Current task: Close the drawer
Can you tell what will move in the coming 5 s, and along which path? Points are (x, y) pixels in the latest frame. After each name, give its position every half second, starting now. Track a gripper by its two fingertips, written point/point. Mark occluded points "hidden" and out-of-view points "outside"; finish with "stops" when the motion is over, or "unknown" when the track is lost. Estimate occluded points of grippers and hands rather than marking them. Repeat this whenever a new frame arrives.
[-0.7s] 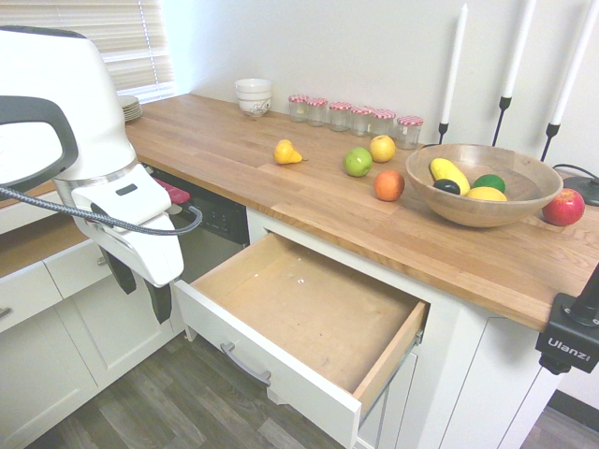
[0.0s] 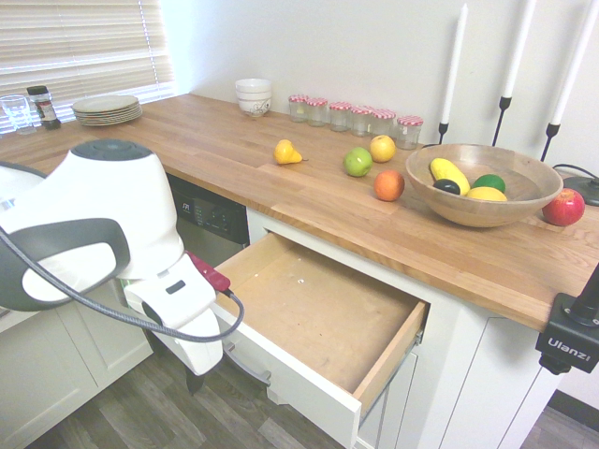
white wooden drawer: (301, 326) (301, 326) (301, 326) (301, 326) (301, 326) (301, 326) (301, 326) (308, 319) (322, 304) (341, 285) (352, 274)
gripper: (198, 388)/(166, 357) (220, 432)/(189, 403) (245, 429)/(214, 404) (247, 418)/(216, 394) (244, 412)/(219, 393) (238, 399)/(228, 391) (236, 390)/(235, 389) (247, 379)/(247, 379) (269, 356)/(269, 356) (296, 335)/(296, 335) (304, 317)/(304, 317)

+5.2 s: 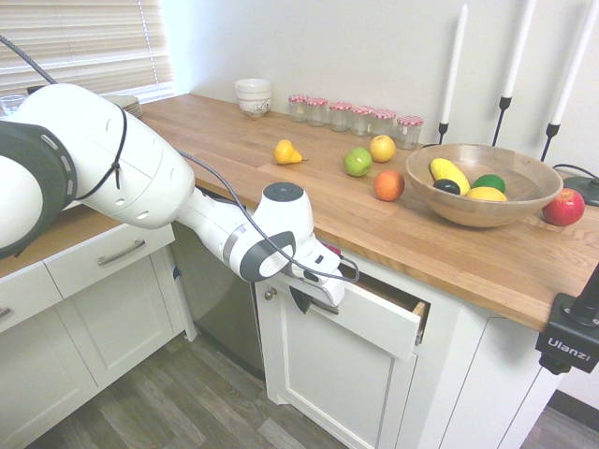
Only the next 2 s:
gripper: (305, 309)/(305, 309) (315, 306)/(315, 306) (316, 307)/(316, 307) (298, 314)/(298, 314) (275, 325)/(275, 325)

